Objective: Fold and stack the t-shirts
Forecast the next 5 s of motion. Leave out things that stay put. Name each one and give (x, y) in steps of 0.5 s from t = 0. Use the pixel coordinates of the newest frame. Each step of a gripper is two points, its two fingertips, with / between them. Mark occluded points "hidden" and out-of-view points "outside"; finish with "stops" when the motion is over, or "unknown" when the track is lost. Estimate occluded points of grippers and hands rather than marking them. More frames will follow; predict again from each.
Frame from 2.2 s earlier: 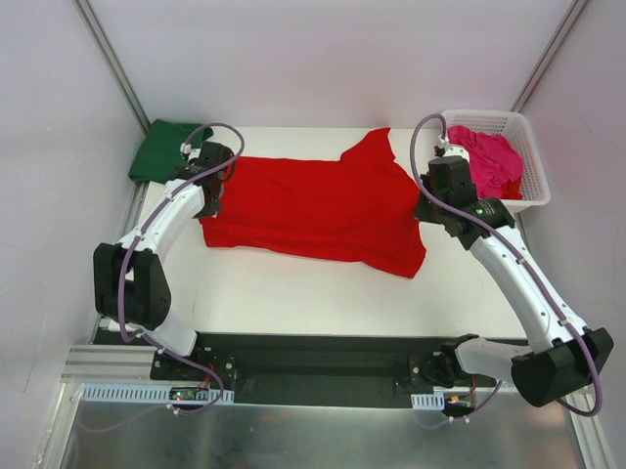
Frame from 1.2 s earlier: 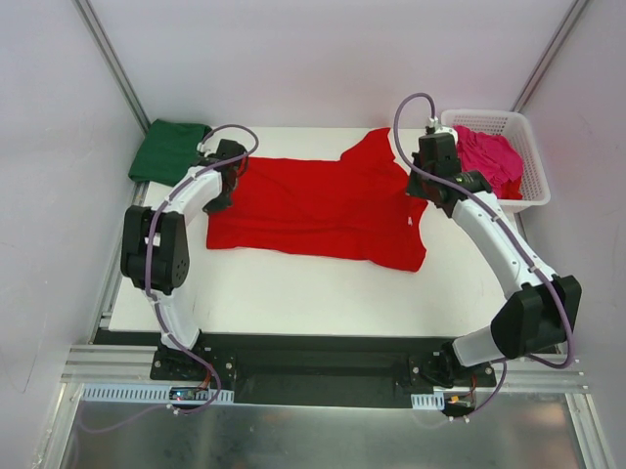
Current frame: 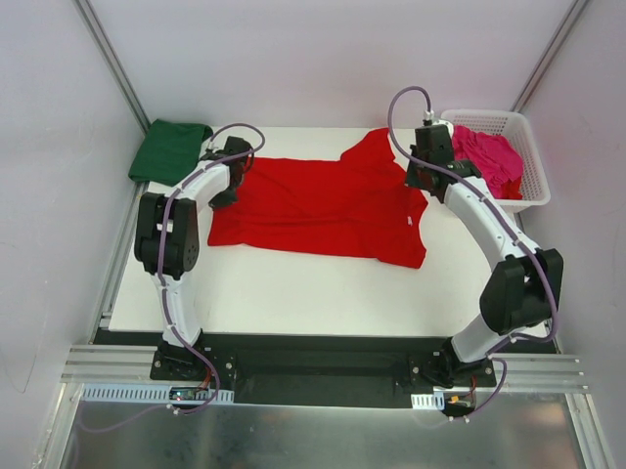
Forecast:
robot's left gripper: (212, 207)/(213, 207) (213, 209)/(214, 209) (213, 201)/(214, 201) (195, 199)/(225, 199) (198, 201)/(231, 199) (218, 213)/(252, 214) (218, 222)/(251, 222) (215, 228)/(249, 229) (236, 235)/(236, 235) (238, 229)/(239, 229) (239, 223)/(239, 224)
robot's right gripper: (414, 179)/(414, 179) (410, 183)/(410, 183) (410, 179)/(410, 179) (402, 176)/(425, 180) (406, 188)/(432, 194) (390, 222)/(412, 226) (379, 225)/(393, 229) (381, 227)/(393, 231) (392, 249)/(392, 249) (392, 256)/(392, 256) (390, 260)/(390, 260)

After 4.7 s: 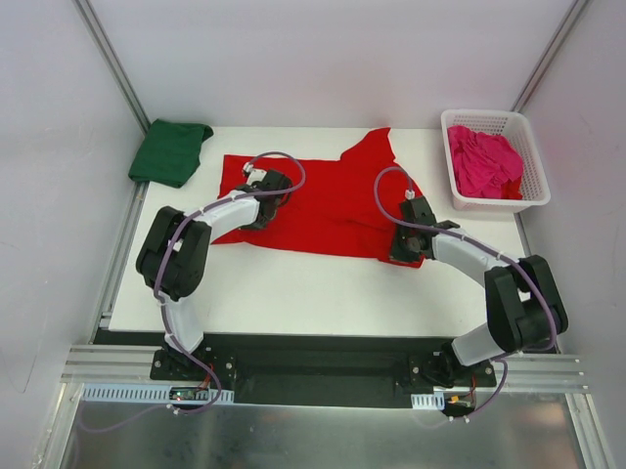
robot's left gripper: (240, 225)/(240, 225) (232, 224)/(232, 224) (229, 227)/(229, 227) (228, 234)/(228, 234) (224, 239)/(225, 239) stops
robot's right gripper: (391, 258)/(391, 258) (390, 258)/(390, 258) (391, 257)/(391, 257) (397, 256)/(397, 256) (405, 262)/(405, 262) (405, 263)/(405, 263) (405, 256)/(416, 256) (408, 260)/(418, 261) (409, 262)/(415, 262) (414, 262)/(414, 262) (425, 261)/(425, 261)

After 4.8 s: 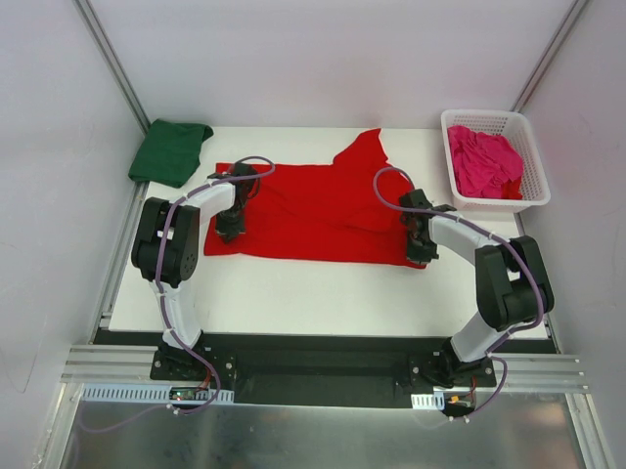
robot's left gripper: (224, 241)/(225, 241) (224, 241)/(224, 241) (224, 241)/(224, 241) (229, 242)/(230, 243) (227, 233)/(257, 239) (223, 239)/(242, 244) (206, 239)/(224, 246) (207, 231)/(218, 234) (232, 237)/(232, 237) (237, 247)/(238, 247) (229, 249)/(230, 249)
robot's right gripper: (421, 262)/(421, 262) (429, 259)/(429, 259) (437, 261)/(437, 261) (435, 252)/(448, 254) (416, 242)/(432, 246) stops

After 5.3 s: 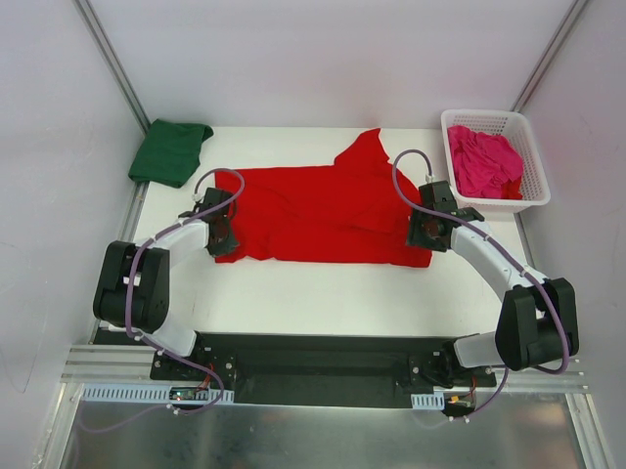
robot's left gripper: (227, 252)/(228, 251) (221, 251)/(221, 251) (219, 252)/(220, 252) (219, 252)/(220, 252) (219, 252)/(219, 252) (216, 253)/(217, 253) (216, 251)/(216, 251) (222, 239)/(223, 239) stops
robot's right gripper: (411, 243)/(428, 246) (411, 244)/(428, 246) (413, 247)/(413, 247) (405, 257)/(405, 257) (406, 261)/(406, 261) (410, 261)/(410, 261) (419, 260)/(419, 260) (408, 249)/(417, 251) (379, 228)/(390, 230) stops

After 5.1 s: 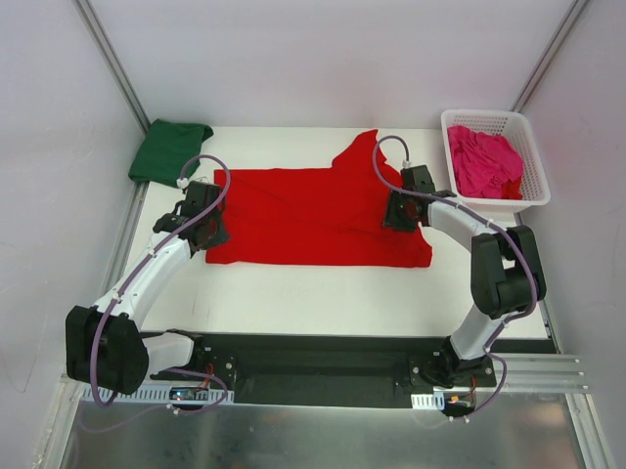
robot's right gripper: (383, 225)/(394, 228) (384, 231)/(395, 234) (384, 234)/(394, 236) (384, 228)/(394, 230) (385, 225)/(391, 227) (385, 225)/(385, 225) (376, 202)/(376, 202) (368, 201)/(368, 201) (362, 184)/(363, 184) (355, 182)/(368, 186) (369, 195)/(383, 198)

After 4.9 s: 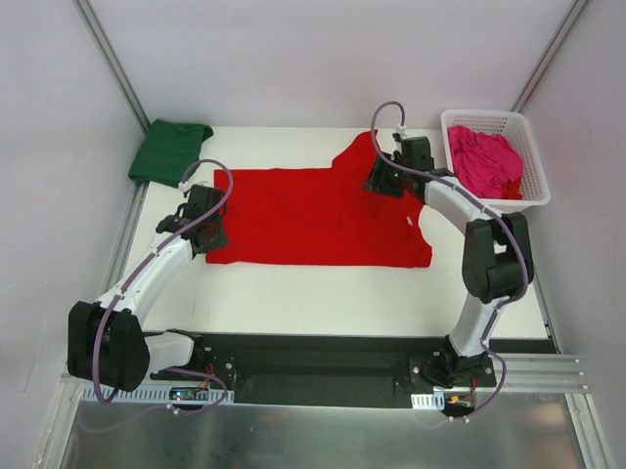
red t-shirt: (321, 211) (321, 211) (321, 211) (321, 213) (323, 224) (327, 239) (330, 246) (332, 249) stops
robot's left gripper: (218, 243)/(219, 243) (233, 240)/(233, 240) (254, 242)/(254, 241) (255, 249)/(256, 249) (256, 261)/(257, 261) (255, 283)/(255, 282) (252, 298)/(252, 298) (257, 278)/(257, 278) (252, 269)/(252, 269) (249, 268)/(249, 268) (247, 276)/(247, 276)
robot's right gripper: (364, 187)/(378, 191) (382, 224)/(382, 224) (379, 234)/(379, 234) (380, 250)/(380, 250) (383, 264)/(383, 264) (384, 285)/(384, 285) (389, 298)/(389, 298) (391, 298)/(391, 298) (388, 291)/(401, 294) stops

